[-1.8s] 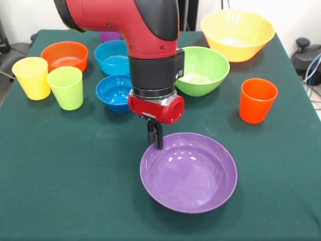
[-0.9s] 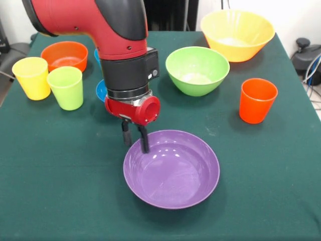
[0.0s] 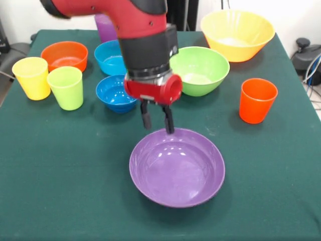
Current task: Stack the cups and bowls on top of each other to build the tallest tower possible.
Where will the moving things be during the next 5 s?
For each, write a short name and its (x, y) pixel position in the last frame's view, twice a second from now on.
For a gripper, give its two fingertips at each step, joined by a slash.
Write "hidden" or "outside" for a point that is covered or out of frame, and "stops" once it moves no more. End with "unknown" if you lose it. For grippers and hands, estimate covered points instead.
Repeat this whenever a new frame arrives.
gripper: (168, 130)/(152, 126) (179, 105)/(160, 101) (202, 98)/(182, 95) (216, 87)/(198, 82) (201, 74)/(188, 67) (194, 83)/(181, 76) (194, 88)/(183, 80) (202, 89)/(191, 81) (207, 88)/(196, 80) (209, 93)/(199, 85) (205, 101)/(195, 92)

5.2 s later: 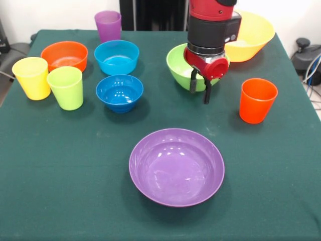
green bowl: (198, 66) (198, 66) (198, 66) (198, 66) (198, 66) (198, 66) (196, 66) (190, 65) (188, 66) stops
gripper: (204, 102)/(194, 93) (200, 99)/(191, 90) (202, 94)/(192, 87) (201, 91)/(191, 83) (202, 84)/(194, 76) (206, 82)/(197, 74) (201, 85)/(198, 81) (201, 82)/(201, 82) (195, 85)/(191, 81) (194, 87)/(186, 79) (193, 88)/(185, 79)

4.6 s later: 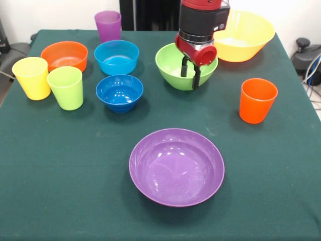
gripper: (193, 87)/(185, 79) (193, 88)/(185, 79) (196, 87)/(187, 79) (200, 86)/(191, 78) (203, 84)/(193, 77) (196, 79)/(196, 79) (198, 80)/(195, 78) (201, 82)/(191, 75) (198, 83)/(189, 75) (197, 85)/(188, 77) (194, 81)/(194, 81)

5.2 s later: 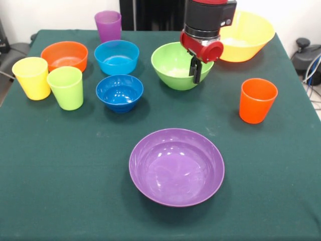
green bowl: (183, 65) (181, 66) (185, 78) (191, 79) (204, 83) (223, 92) (255, 107) (272, 131) (266, 158) (278, 168) (298, 168)
gripper: (194, 81)/(194, 81) (194, 81)/(194, 80) (197, 75)/(197, 75) (206, 71)/(206, 71) (220, 75)/(220, 75) (242, 85)/(242, 85) (282, 95)/(282, 95) (300, 119)/(300, 119) (285, 149)/(285, 149) (297, 156)/(297, 156) (317, 152)/(317, 152)

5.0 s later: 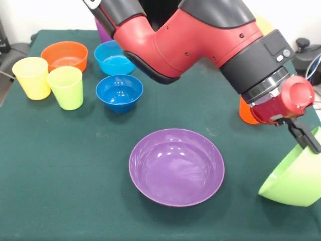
green bowl: (300, 168) (315, 162) (306, 169) (287, 171) (266, 172) (241, 173) (227, 172) (229, 171) (228, 171) (250, 183) (286, 204)
gripper: (318, 151)/(318, 151) outside (320, 150)/(320, 150) (292, 152)/(292, 152) (272, 150)/(272, 150) (244, 150)/(244, 150) (216, 151)/(216, 151) (226, 149)/(226, 149) (225, 148)/(225, 148) (215, 142)/(215, 143) (214, 131)/(208, 144)

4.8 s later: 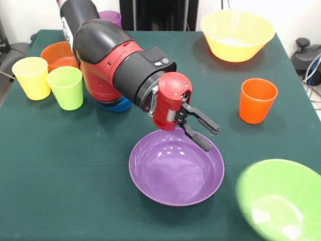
gripper: (215, 133)/(209, 145) (210, 128)/(204, 143) (212, 129)/(204, 144) (244, 142)/(226, 153) (254, 129)/(233, 136) (231, 116)/(208, 121) (213, 107)/(190, 110) (219, 94)/(198, 96) (243, 75)/(222, 78) (251, 63)/(231, 65) (245, 59)/(225, 61)

